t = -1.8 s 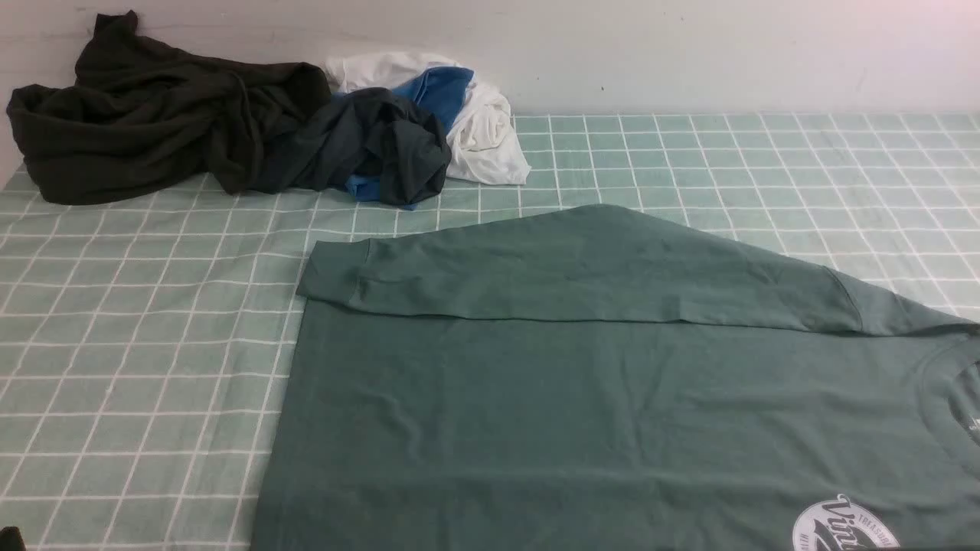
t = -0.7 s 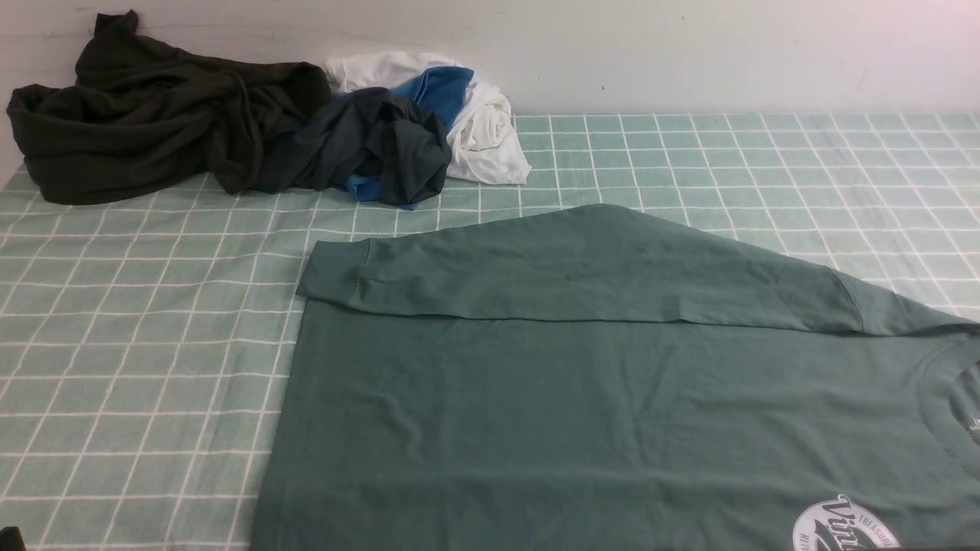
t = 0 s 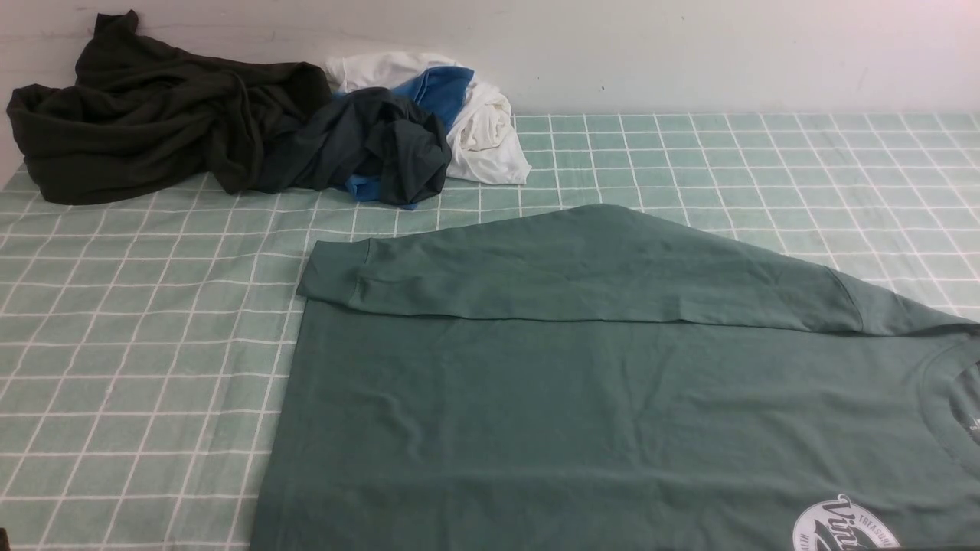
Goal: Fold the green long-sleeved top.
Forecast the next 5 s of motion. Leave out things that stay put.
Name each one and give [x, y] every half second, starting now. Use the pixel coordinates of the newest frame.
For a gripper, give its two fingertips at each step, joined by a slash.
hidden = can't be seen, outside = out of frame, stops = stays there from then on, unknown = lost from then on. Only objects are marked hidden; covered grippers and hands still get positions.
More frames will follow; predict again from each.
robot's left gripper: outside [3, 492]/[5, 491] outside [58, 382]/[62, 384] [285, 546]/outside outside [380, 464]/[381, 466] [369, 375]/[375, 381] [295, 253]/[340, 266] [314, 285]/[342, 289] [297, 276]/[307, 279]
robot's right gripper: outside outside outside outside [884, 549]/[884, 549] [864, 500]/[864, 500] [873, 482]/[873, 482] [916, 448]/[916, 448] [892, 384]/[892, 384] [854, 397]/[854, 397] [850, 403]/[850, 403]

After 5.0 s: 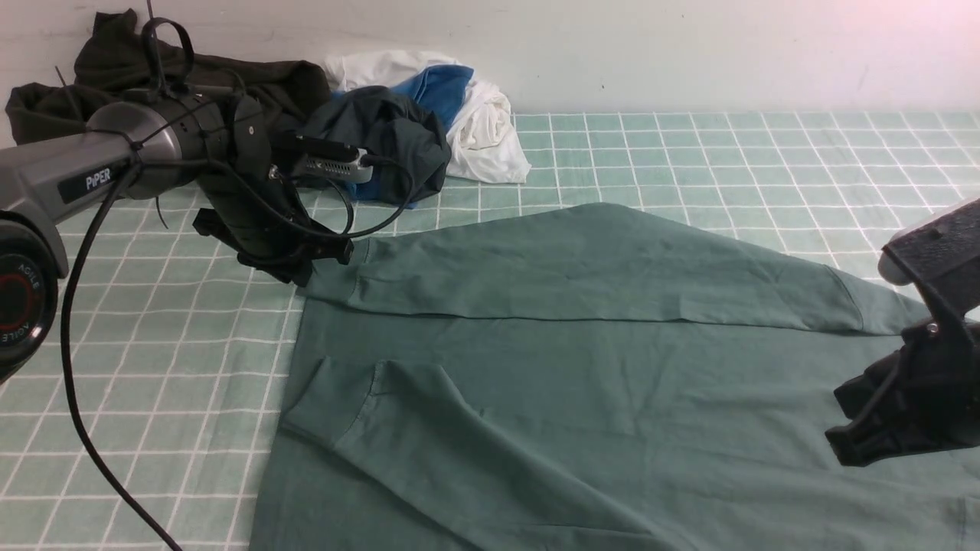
robot's left gripper: [297, 276]/[307, 279] [296, 284]/[328, 289] [310, 257]/[312, 257] [329, 254]/[331, 254] [292, 530]/[307, 535] outside outside outside outside outside outside
robot's right gripper: [850, 403]/[850, 403] [848, 400]/[848, 400] [847, 400]/[847, 400] [844, 403]/[844, 403] [852, 437]/[852, 437] [855, 475]/[855, 475] [851, 470]/[851, 470] [850, 466]/[850, 466] [844, 508]/[845, 507] outside/[861, 546] outside/[852, 528]

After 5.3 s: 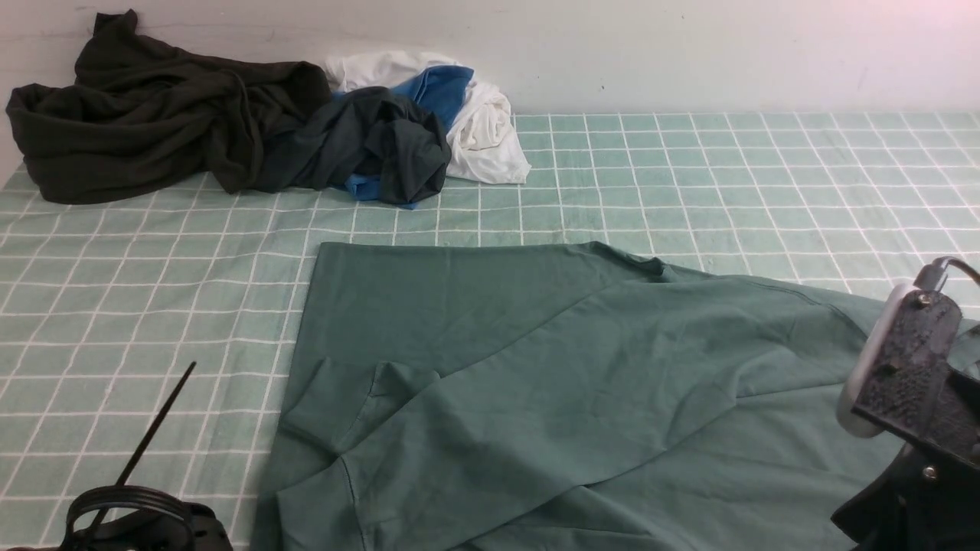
green long-sleeved top: [612, 438] [612, 438] [612, 438] [608, 439] [579, 450] [579, 450] [579, 450] [579, 450] [560, 421] [570, 370] [557, 361]
robot's left gripper: outside outside outside outside outside outside outside outside [220, 488]/[221, 490] [285, 256]/[287, 258] [299, 224]/[319, 242]
robot's right gripper: outside/[846, 532] outside/[845, 533] outside/[845, 532] outside/[849, 535] outside outside outside outside [852, 441]/[852, 437] [777, 301]/[779, 298] [740, 266]/[767, 247]

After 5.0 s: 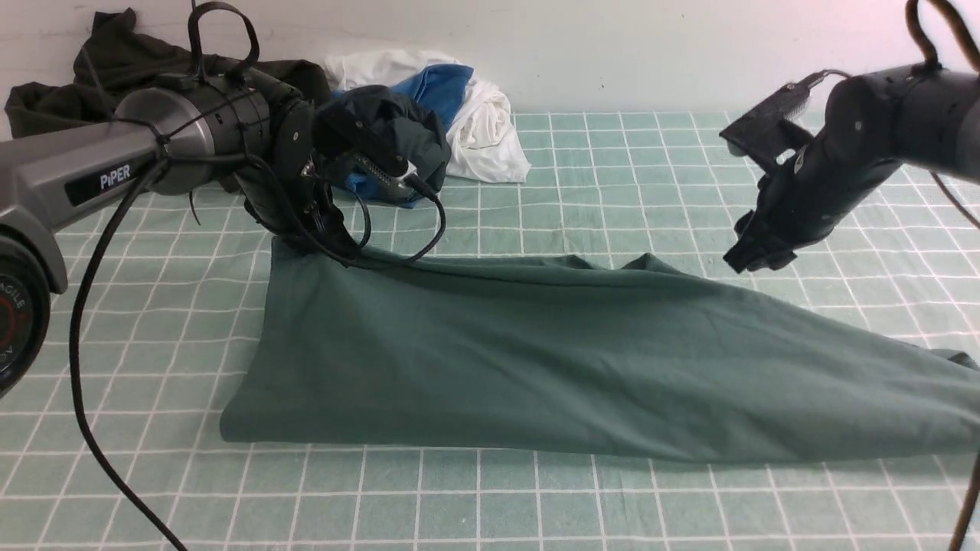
green long-sleeved top: [557, 361] [557, 361] [557, 361] [557, 361] [561, 361] [580, 361] [672, 350] [564, 359] [557, 364] stops
robot's left gripper: [301, 228]/[318, 244] [264, 246]/[292, 262] [300, 364]/[300, 364] [294, 381]/[294, 381] [299, 381]/[299, 381] [303, 364]/[303, 364] [240, 166]/[240, 166] [126, 141]/[127, 141] outside outside outside
robot's right gripper: [742, 268]/[767, 249] [613, 315]/[642, 303] [736, 262]/[769, 254] [949, 387]/outside [947, 431]/outside outside [951, 142]/[957, 141] [459, 275]/[464, 273] [414, 256]/[465, 236] [696, 216]/[716, 200] outside

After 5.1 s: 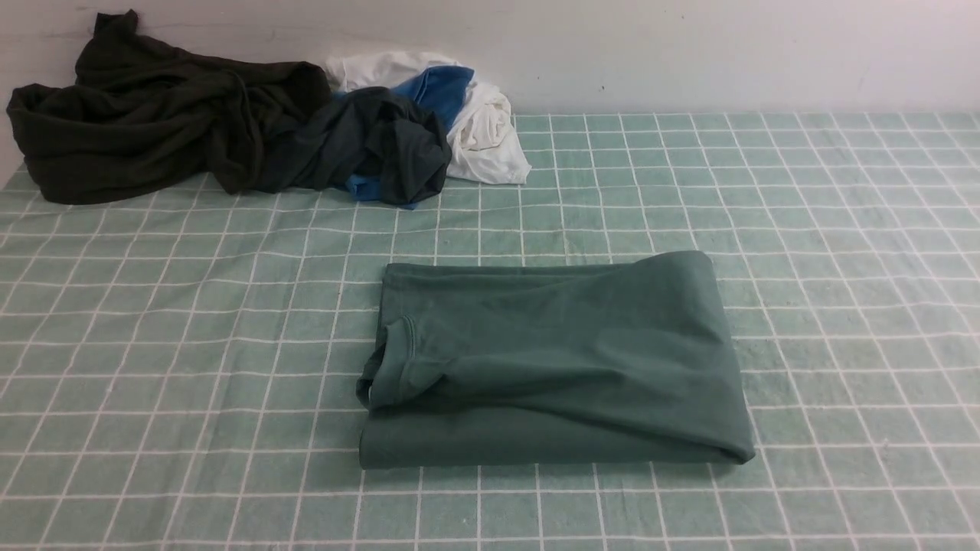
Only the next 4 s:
robot's right gripper: outside [962, 392]/[962, 392] outside outside stops

